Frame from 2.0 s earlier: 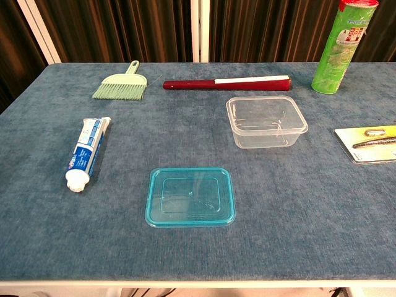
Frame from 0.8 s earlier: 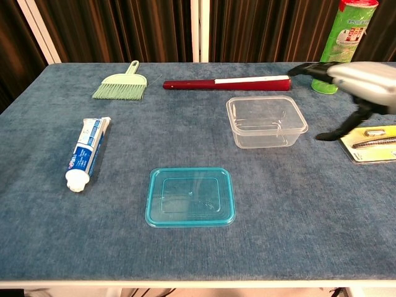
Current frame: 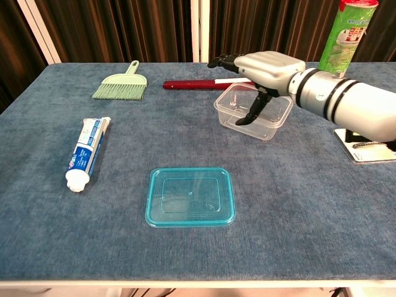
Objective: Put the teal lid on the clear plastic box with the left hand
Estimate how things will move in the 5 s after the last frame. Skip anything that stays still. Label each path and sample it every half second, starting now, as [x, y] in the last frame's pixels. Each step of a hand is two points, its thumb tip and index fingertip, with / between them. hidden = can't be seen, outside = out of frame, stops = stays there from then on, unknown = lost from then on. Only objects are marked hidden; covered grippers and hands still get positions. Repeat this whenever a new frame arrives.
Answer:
teal plastic lid: [190, 197] [190, 197] [190, 197] [190, 197] [190, 197] [195, 185] [197, 178] [197, 178] [197, 178] [196, 173] [185, 137]
left robot hand: outside outside [66, 176]/[129, 95] [172, 218]/[239, 149] [169, 227]/[233, 162] [168, 207]/[220, 145] [165, 192]/[214, 134] [168, 196]/[214, 140] [174, 204]/[215, 148] [173, 198]/[211, 146] [161, 161]/[202, 109]
right robot hand: [237, 123]/[209, 66] [321, 121]/[296, 56] [391, 94]/[379, 10] outside outside outside outside outside outside outside outside

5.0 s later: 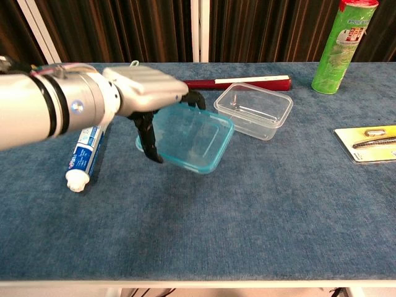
teal plastic lid: [185, 137] [232, 80] [251, 87] [251, 98] [260, 101] [257, 101] [255, 103] [254, 103] stops
left robot hand: [161, 161]/[202, 109] [206, 101]/[247, 51] [228, 101]/[266, 69] [230, 112]/[266, 82] [240, 114]/[273, 85] [238, 115]/[270, 87] [235, 116]/[268, 88] [233, 118]/[269, 86] [227, 107]/[260, 78] [199, 122]/[231, 93] [199, 132]/[230, 102]

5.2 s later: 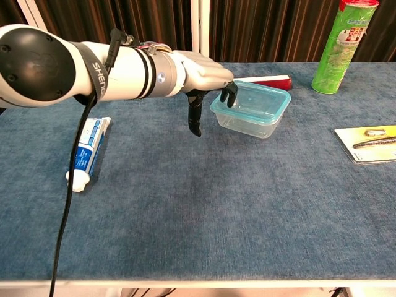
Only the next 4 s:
teal plastic lid: [251, 102] [255, 104] [255, 105] [256, 104] [256, 104] [255, 103] [254, 104] [255, 106] [257, 107]
left robot hand: [199, 135]/[230, 106] [223, 141]/[258, 110] [229, 148]/[265, 118] [229, 135]/[263, 104] [230, 117]/[260, 85] [221, 124]/[247, 93] [222, 126]/[247, 95] [216, 119]/[241, 86] [197, 84]/[220, 46]

